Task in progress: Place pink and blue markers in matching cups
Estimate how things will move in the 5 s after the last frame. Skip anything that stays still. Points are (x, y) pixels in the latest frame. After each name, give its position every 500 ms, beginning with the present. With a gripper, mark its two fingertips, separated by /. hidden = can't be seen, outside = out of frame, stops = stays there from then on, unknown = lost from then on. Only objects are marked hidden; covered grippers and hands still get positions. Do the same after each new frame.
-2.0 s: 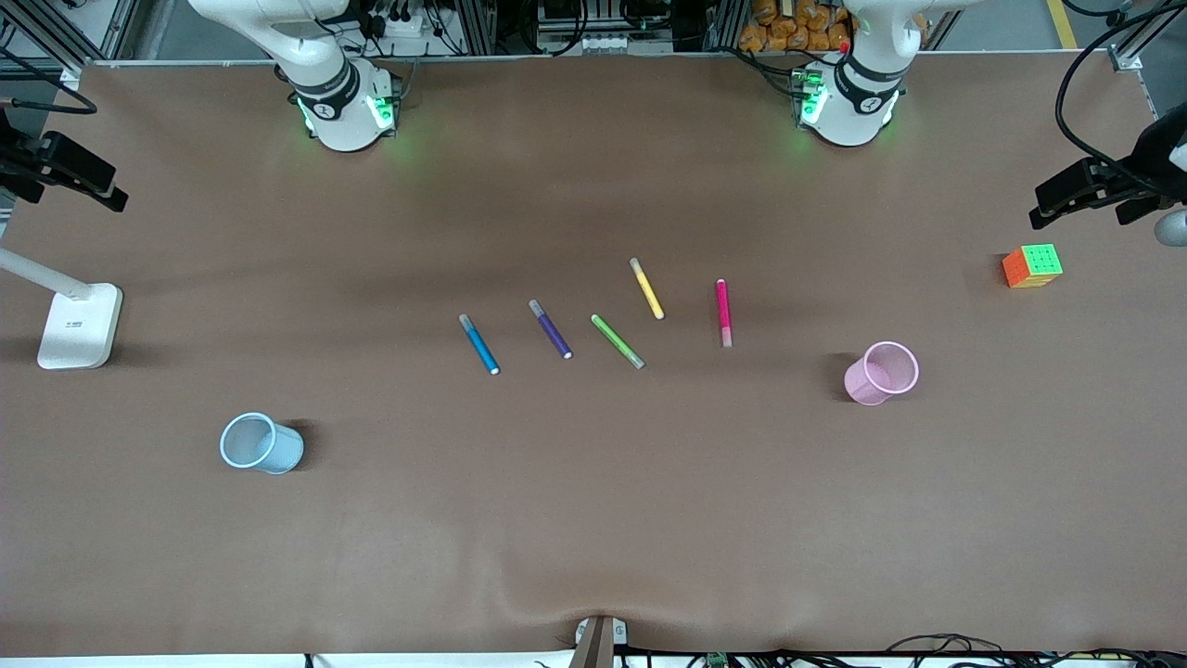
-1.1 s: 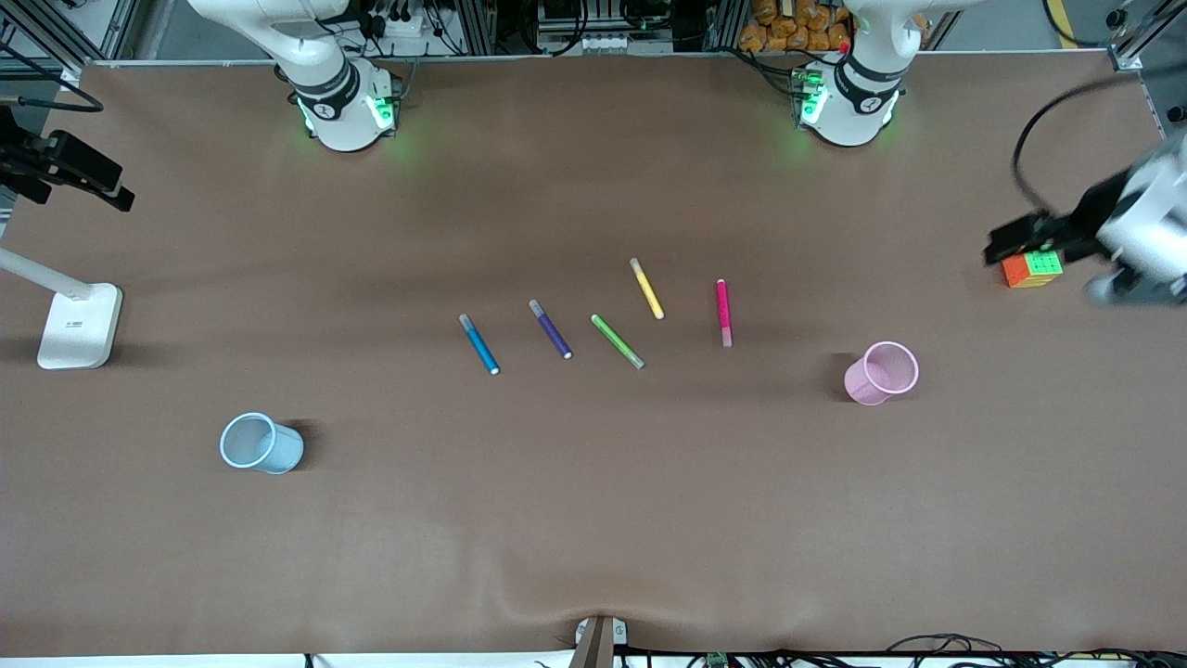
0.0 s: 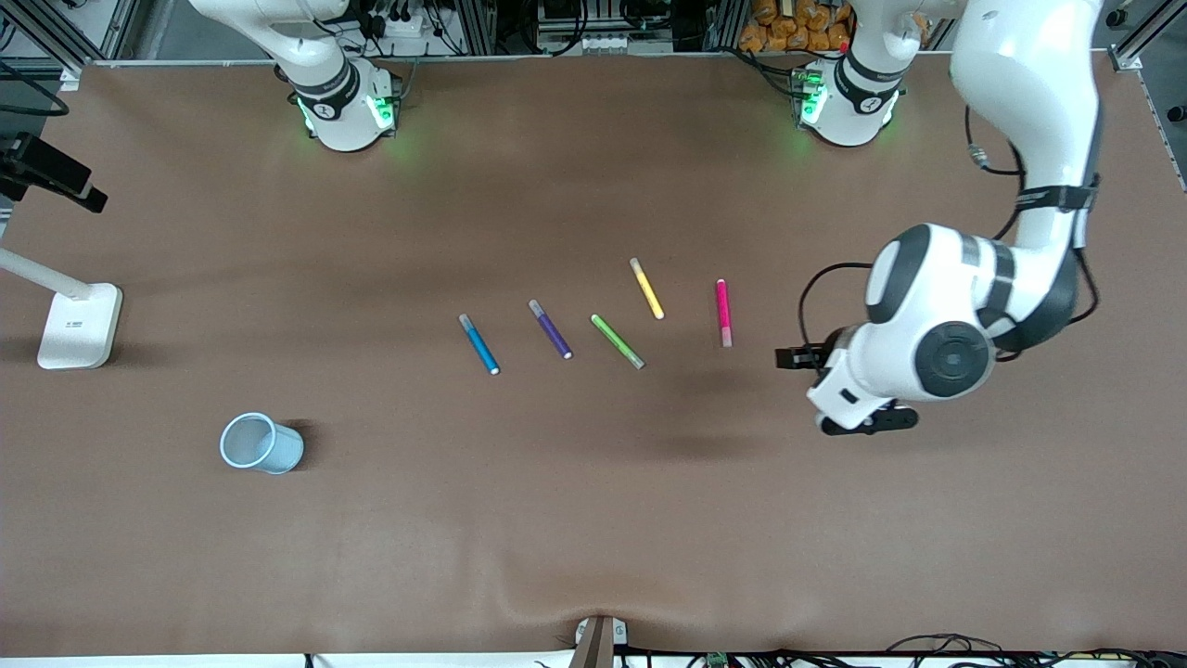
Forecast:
pink marker: (723, 312) (723, 312) (723, 312) (723, 312) (723, 312) (723, 312) (723, 312) (738, 329) (811, 346) (885, 363) (931, 375)
robot's left gripper: (789, 353)/(846, 347) (765, 353)/(820, 346) (750, 354)/(802, 348) (735, 347)/(785, 343) (711, 332)/(755, 327) (710, 321)/(742, 318) (717, 324)/(733, 322) (736, 341)/(744, 339) (827, 373)/(837, 369) (918, 383)/(927, 377) (950, 386)/(959, 380)
robot's right gripper: (30, 196)/(104, 206) (58, 207)/(127, 212) (199, 271)/(264, 268) (308, 311)/(363, 296) (351, 326)/(399, 306) (408, 322)/(453, 298) (440, 324)/(480, 296) (446, 328)/(485, 300) (447, 339)/(486, 312) stops

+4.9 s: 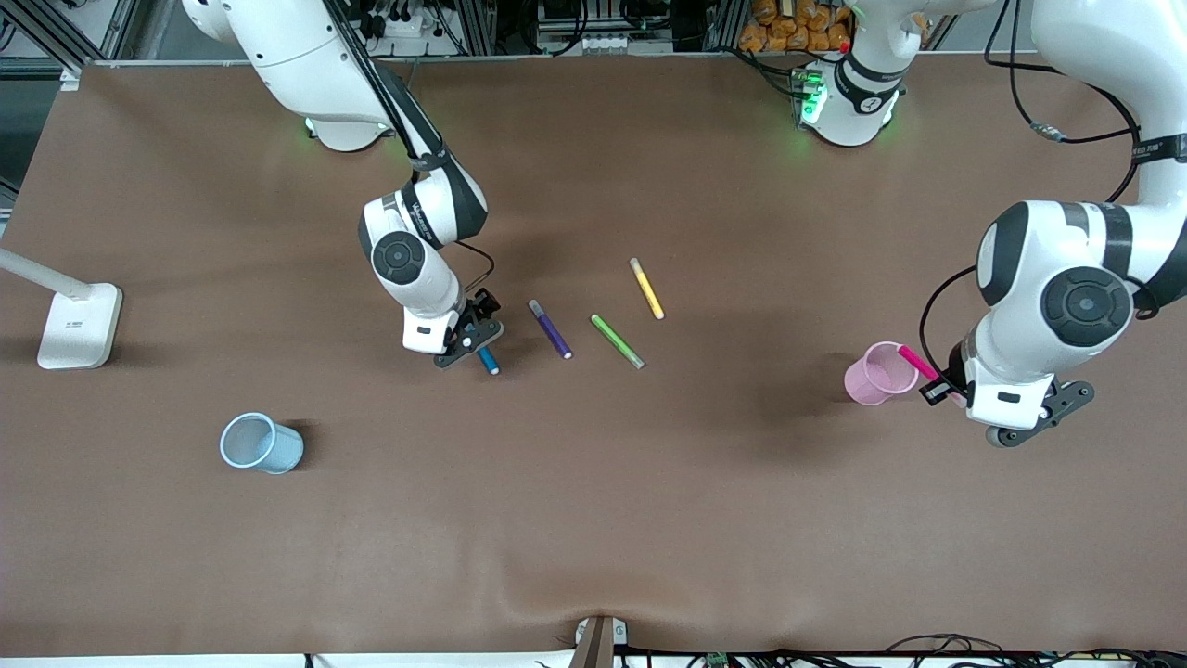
pink marker: (929, 373) (934, 379) (924, 383) (908, 383) hidden hidden (890, 380) stops
blue marker: (478, 343) (478, 343) (478, 343) (478, 343) (474, 345) (445, 346) (377, 346) (305, 349) (264, 356) (247, 364) hidden
robot's left gripper: (944, 384)/(953, 378) (956, 389)/(965, 383) (934, 396)/(942, 389) (931, 388)/(938, 379) (926, 381)/(932, 372) (922, 379)/(929, 371) (919, 395)/(949, 356) (915, 399)/(954, 353) (929, 392)/(976, 349) (944, 385)/(997, 344) (983, 369)/(1046, 337)
robot's right gripper: (450, 345)/(488, 320) (448, 344)/(487, 318) (447, 340)/(485, 314) (454, 337)/(479, 321) (465, 331)/(472, 326) (433, 335)/(442, 330) (368, 321)/(376, 316) (279, 327)/(287, 320) (222, 341)/(228, 331) (182, 378)/(186, 367) (158, 438)/(160, 427)

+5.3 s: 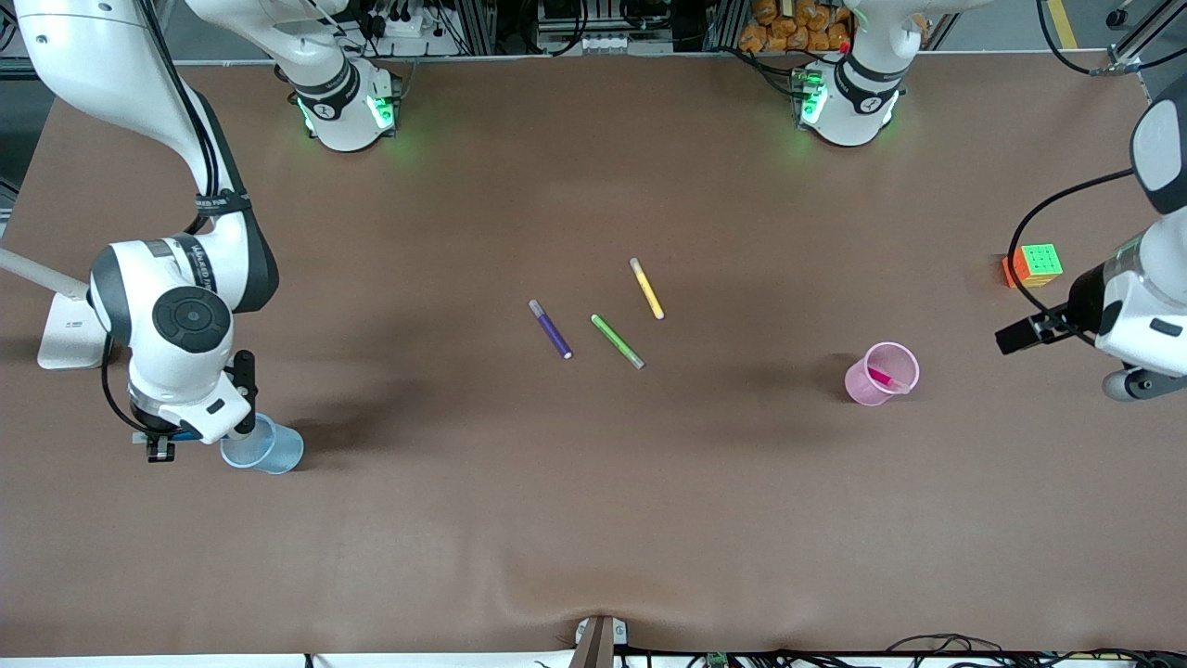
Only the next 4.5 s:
blue marker: (169, 438) (188, 442) (203, 447) (222, 446) (250, 441) stops
robot's left gripper: (1011, 343)/(1081, 319) (1040, 288)/(1115, 274) (1043, 223)/(1123, 213) (1032, 217)/(1111, 208) (1022, 219)/(1101, 211) (1016, 213)/(1096, 205) (1019, 217)/(1098, 210) (1017, 216)/(1096, 210) (1021, 212)/(1101, 205) (1027, 211)/(1109, 204)
robot's right gripper: (153, 446)/(154, 435) (176, 455)/(176, 445) (190, 458)/(189, 448) (191, 466)/(189, 440) (185, 481)/(184, 428) (182, 441)/(201, 384) (186, 385)/(228, 334) (100, 327)/(166, 285) (73, 293)/(152, 271) (35, 262)/(114, 244)

